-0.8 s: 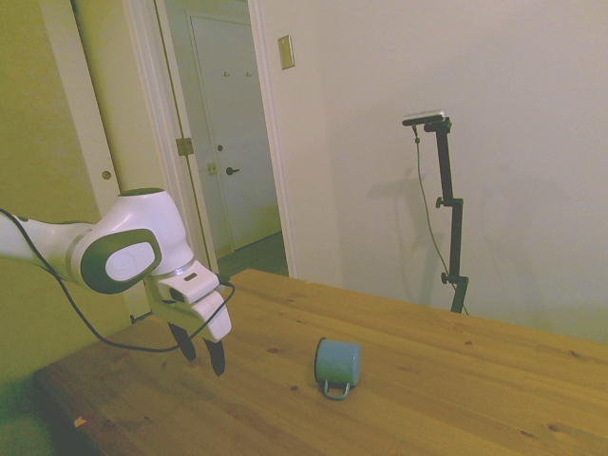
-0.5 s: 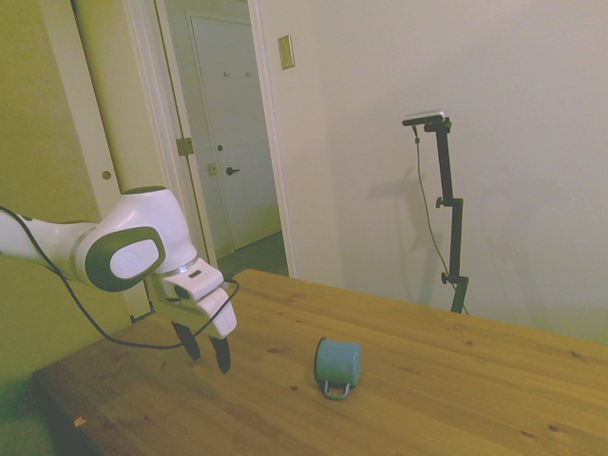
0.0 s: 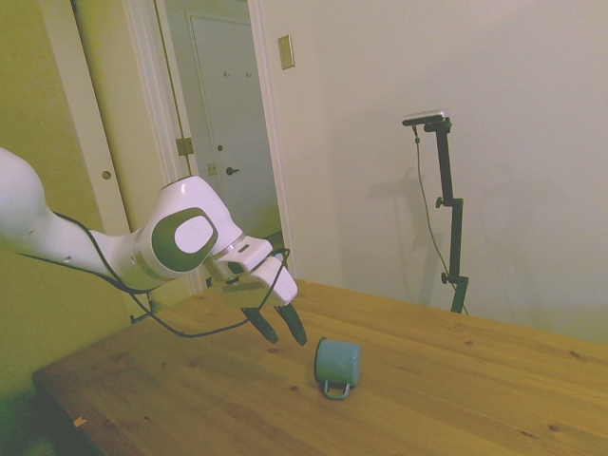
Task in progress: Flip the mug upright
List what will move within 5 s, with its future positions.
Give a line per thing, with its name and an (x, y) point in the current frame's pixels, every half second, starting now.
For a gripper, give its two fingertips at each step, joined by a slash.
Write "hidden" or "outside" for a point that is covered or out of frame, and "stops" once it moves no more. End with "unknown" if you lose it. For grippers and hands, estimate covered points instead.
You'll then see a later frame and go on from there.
blue enamel mug: (337, 366) (337, 366) (337, 366) (337, 366) (337, 366) (338, 366) (339, 364) (336, 349) (307, 328) (286, 327) (279, 329)
gripper: (295, 345)/(268, 343) (321, 342)/(295, 349) (331, 332)/(311, 345) (340, 333)/(325, 350) (347, 336)/(333, 354) (348, 347)/(340, 358) (348, 350)/(345, 355) (344, 337)/(344, 338) (327, 319)/(327, 319) (288, 326)/(288, 326) (295, 340)/(295, 340)

